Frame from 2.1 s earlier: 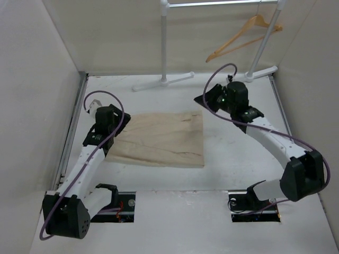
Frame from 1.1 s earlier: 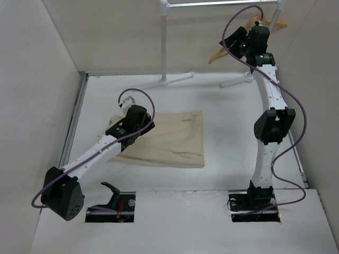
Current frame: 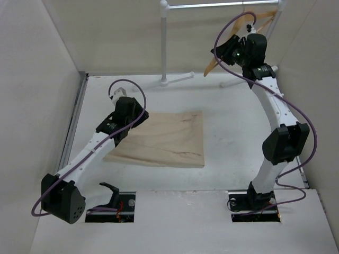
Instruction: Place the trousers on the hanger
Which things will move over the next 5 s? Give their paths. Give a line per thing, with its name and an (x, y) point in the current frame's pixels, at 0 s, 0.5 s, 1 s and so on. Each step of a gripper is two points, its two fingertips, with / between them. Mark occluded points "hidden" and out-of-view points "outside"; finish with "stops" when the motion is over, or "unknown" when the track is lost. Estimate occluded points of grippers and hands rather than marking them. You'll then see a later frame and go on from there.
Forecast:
wooden hanger: (240, 38) (227, 71) (216, 98) (212, 117) (215, 124) (211, 132) (203, 139) (198, 141) (200, 139) (196, 138) (177, 137)
beige folded trousers: (156, 140) (156, 140) (156, 140) (156, 140) (156, 140) (156, 140) (156, 140) (156, 140) (156, 140) (154, 140) (149, 139)
robot's left gripper: (140, 117)/(147, 113) (150, 94)/(161, 89) (181, 97)/(194, 94) (195, 109)/(206, 108) (205, 108)/(208, 108) (203, 125)/(206, 125) (194, 129)/(196, 129) (191, 129)/(193, 129) (193, 129)/(195, 129) (191, 130)/(194, 129) (174, 126)/(176, 125)
robot's right gripper: (212, 50)/(215, 52) (202, 86)/(204, 87) (190, 120)/(192, 121) (191, 135)/(194, 135) (196, 141)/(198, 141) (208, 140)/(214, 142) (205, 140)/(210, 142) (199, 138)/(204, 140) (197, 138)/(204, 140) (200, 139)/(200, 139) (210, 130)/(210, 130)

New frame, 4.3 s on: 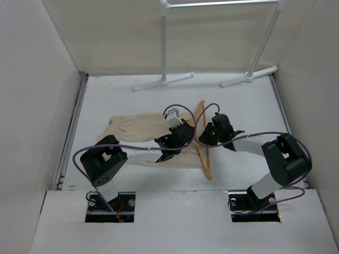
wooden hanger: (201, 139) (183, 138) (165, 137) (162, 139) (160, 142) (156, 142) (162, 136) (171, 124) (180, 111) (187, 100) (209, 70)
beige folded trousers: (156, 140) (150, 139) (145, 139) (144, 139) (150, 139) (160, 140) (165, 139) (177, 130) (189, 122) (187, 113) (208, 91)
robot's left gripper: (192, 129)/(194, 128) (182, 128)/(184, 127) (158, 125)/(160, 125) (159, 128)/(162, 127) (153, 129)/(156, 129) (149, 129)/(151, 128) (156, 122)/(159, 122) (169, 97)/(173, 97) (175, 95)/(178, 95) (158, 84)/(182, 81) (113, 101)/(133, 92)
robot's right gripper: (198, 140)/(199, 141) (205, 131)/(206, 131) (216, 129)/(216, 129) (185, 146)/(192, 149) (198, 141)/(198, 141) (209, 141)/(209, 141) (205, 133)/(209, 135) (166, 137)/(175, 134) (165, 127)/(169, 125) (171, 119)/(173, 119) (195, 74)/(197, 75)

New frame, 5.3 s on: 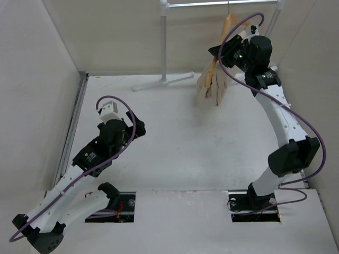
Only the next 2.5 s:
wooden hanger: (226, 45) (237, 41) (243, 39) (239, 39) (235, 37) (235, 39)
beige folded trousers: (220, 73) (229, 71) (233, 70) (229, 68) (229, 65) (230, 65)
robot's left gripper: (123, 130)/(143, 122) (122, 133)/(140, 125) (124, 136)/(142, 127) (123, 136)/(141, 127) (126, 137)/(143, 128) (139, 146)/(157, 140)
robot's right gripper: (210, 49)/(212, 51) (225, 43)/(226, 46) (225, 42)/(227, 45) (226, 34)/(231, 47) (238, 64)/(246, 76) (239, 133)/(249, 145)

